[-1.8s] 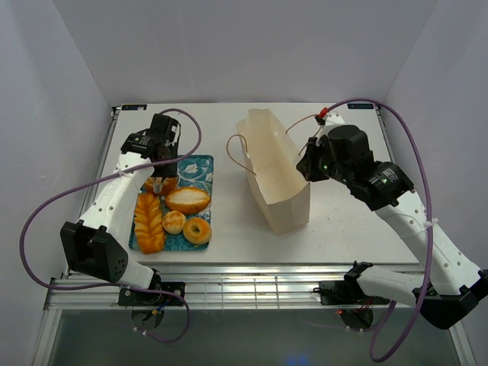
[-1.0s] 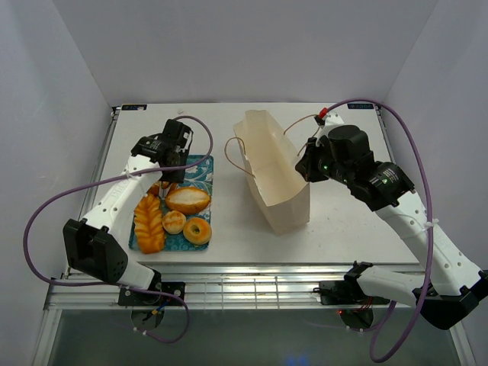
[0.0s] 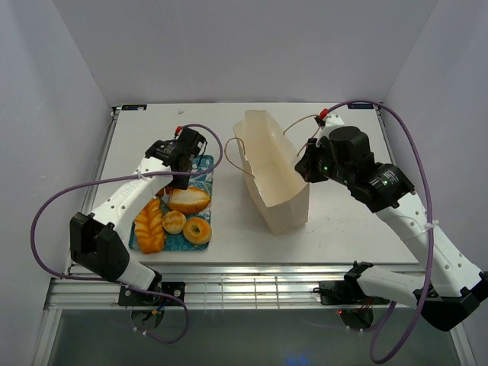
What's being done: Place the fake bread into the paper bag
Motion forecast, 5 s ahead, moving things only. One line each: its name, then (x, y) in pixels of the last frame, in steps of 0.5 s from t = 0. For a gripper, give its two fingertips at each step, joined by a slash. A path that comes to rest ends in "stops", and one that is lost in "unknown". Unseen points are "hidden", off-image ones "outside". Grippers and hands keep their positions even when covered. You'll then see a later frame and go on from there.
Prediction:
paper bag: (273, 173) (273, 173) (273, 173) (274, 173) (272, 173) (269, 175) (268, 174) (266, 163) (262, 168) stops
large orange crumb-topped bread: (162, 183) (162, 183) (162, 183) (166, 179) (177, 146) (198, 84) (245, 66) (265, 88) (263, 104) (260, 116) (257, 121)
metal tongs: (169, 189) (168, 192) (168, 193) (170, 187) (169, 159) (171, 107) (199, 94) (214, 112) (210, 130) (209, 141) (209, 144)
robot's left gripper: (162, 183)/(175, 186) (160, 188)/(173, 191) (164, 190)/(170, 191) (165, 182)/(171, 183) (167, 149)/(173, 150) (172, 106)/(178, 106) (204, 94)/(209, 93) (221, 113)/(225, 113) (212, 135)/(215, 135) (215, 146)/(219, 146) (212, 145)/(218, 145)
robot's right gripper: (296, 167)/(296, 167) (296, 167)/(296, 167) (296, 167)/(296, 167) (296, 167)/(296, 167) (294, 167)/(294, 167) (291, 168)/(291, 168) (290, 167)/(290, 167) (287, 156)/(287, 156) (284, 158)/(285, 158) stops

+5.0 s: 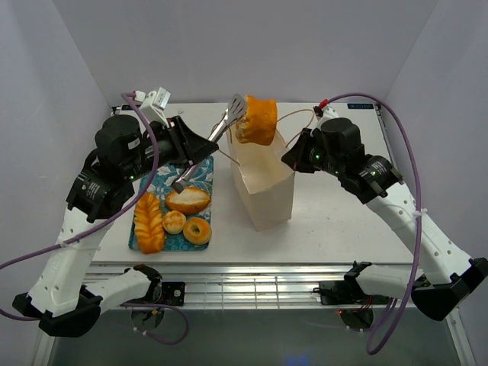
paper bag: (260, 169) (262, 170) (270, 168) (277, 164) (282, 159) (272, 165) (286, 165) (301, 169) (296, 169) (294, 169) (290, 170)
large orange crumb-topped bread: (256, 120) (248, 157) (260, 152) (267, 148) (270, 147) (266, 148) (282, 165) (306, 178) (300, 178) (294, 177) (290, 178)
metal tongs: (209, 143) (207, 140) (198, 130) (192, 133) (190, 141) (190, 144) (190, 145) (189, 157) (181, 185) (176, 186) (173, 197)
robot's left gripper: (212, 145)/(218, 145) (208, 142)/(216, 142) (196, 125)/(205, 126) (191, 135)/(200, 135) (190, 143)/(199, 143) (188, 145)/(198, 145) (190, 146)/(200, 146) (190, 158)/(199, 158) (182, 188)/(189, 186) (175, 185)/(183, 182) (171, 199)/(179, 195)
robot's right gripper: (283, 158)/(283, 158) (283, 159)/(284, 159) (298, 159)/(298, 159) (302, 153)/(302, 154) (302, 162)/(302, 162) (300, 150)/(301, 150) (315, 156)/(315, 156) (313, 158)/(314, 158) (308, 159)/(308, 159) (305, 161)/(305, 161) (302, 163)/(302, 163)

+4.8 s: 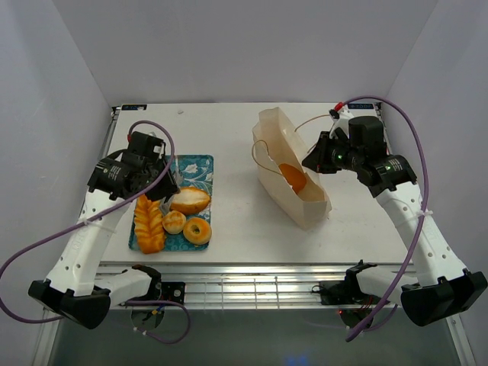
bagel: (197, 230) (197, 230) (197, 230) (197, 230) (197, 230) (197, 231) (197, 231) (197, 231) (200, 221) (207, 182) (232, 108)
metal tongs: (171, 192) (178, 206) (184, 221) (184, 224) (182, 225) (184, 231) (185, 230) (184, 230) (183, 222) (183, 194) (194, 140)
robot's left gripper: (170, 194)/(179, 190) (174, 215)/(183, 210) (183, 226)/(192, 221) (182, 229)/(191, 224) (180, 231)/(190, 226) (181, 236)/(192, 231) (181, 237)/(193, 231) (184, 234)/(191, 231) (185, 231)/(190, 228) (185, 195)/(190, 193) (198, 137)/(202, 136)
robot's right gripper: (303, 162)/(303, 162) (300, 164)/(300, 164) (298, 166)/(299, 166) (298, 165)/(299, 165) (298, 166)/(298, 166) (297, 166)/(298, 166) (297, 166)/(298, 166) (297, 166)/(298, 166) (297, 166)/(297, 166) (297, 166)/(297, 166) (293, 167)/(294, 167)

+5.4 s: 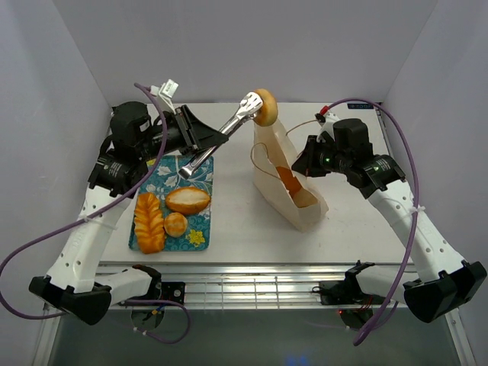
bagel: (263, 108) (269, 123) (270, 140) (268, 158) hidden hidden hidden hidden hidden (270, 163) (270, 163)
metal tongs: (220, 136) (227, 146) (230, 151) (230, 150) (205, 147) (179, 171) (181, 198) (184, 213) (181, 211) stops
robot's left gripper: (225, 139)/(228, 137) (234, 153)/(237, 151) (232, 156)/(237, 153) (230, 157)/(237, 153) (213, 141)/(221, 138) (177, 170)/(187, 165) (182, 210)/(192, 204) (181, 218)/(192, 212) (172, 218)/(185, 211) (175, 217)/(187, 209) (174, 221)/(187, 213)

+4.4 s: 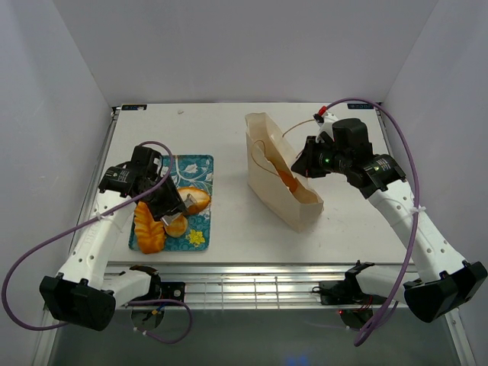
metal tongs: (179, 210) (178, 210) (177, 210) (174, 205) (170, 204) (170, 204) (172, 204) (186, 216) (209, 235) (217, 241) (217, 241)
robot's left gripper: (175, 217)/(187, 210) (175, 221)/(187, 213) (173, 220)/(186, 212) (164, 212)/(179, 203) (160, 211)/(176, 202) (163, 212)/(180, 202) (166, 211)/(183, 201) (169, 210)/(186, 200) (167, 208)/(184, 199) (191, 238)/(211, 231) (204, 258)/(230, 251)

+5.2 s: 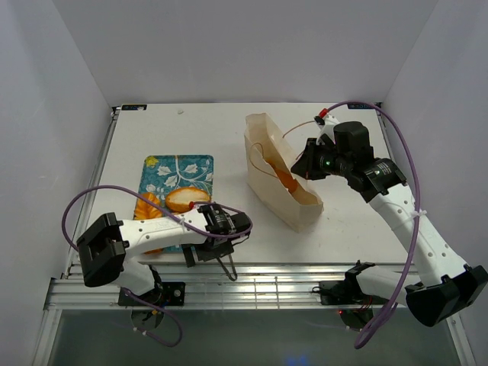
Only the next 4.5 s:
metal tongs: (217, 241) (217, 241) (217, 241) (217, 241) (218, 241) (218, 243) (227, 241) (231, 232) (225, 225) (220, 217)
teal floral tray: (173, 203) (173, 203) (173, 203) (173, 203) (173, 203) (161, 205) (156, 206) stops
oval bread loaf: (188, 200) (188, 200) (188, 200) (188, 200) (188, 200) (175, 205) (169, 207) stops
braided bread: (149, 223) (149, 223) (149, 223) (149, 223) (149, 223) (133, 222) (126, 221) stops
small round bun: (175, 225) (175, 225) (175, 225) (175, 225) (175, 225) hidden hidden (152, 229) hidden hidden
robot's left gripper: (193, 264)/(218, 256) (206, 257)/(231, 249) (206, 256)/(230, 247) (204, 254)/(227, 244) (211, 252)/(228, 243) (219, 250)/(222, 249) (228, 252)/(231, 251) (226, 226)/(229, 225) (212, 211)/(221, 208) (222, 223)/(226, 222)

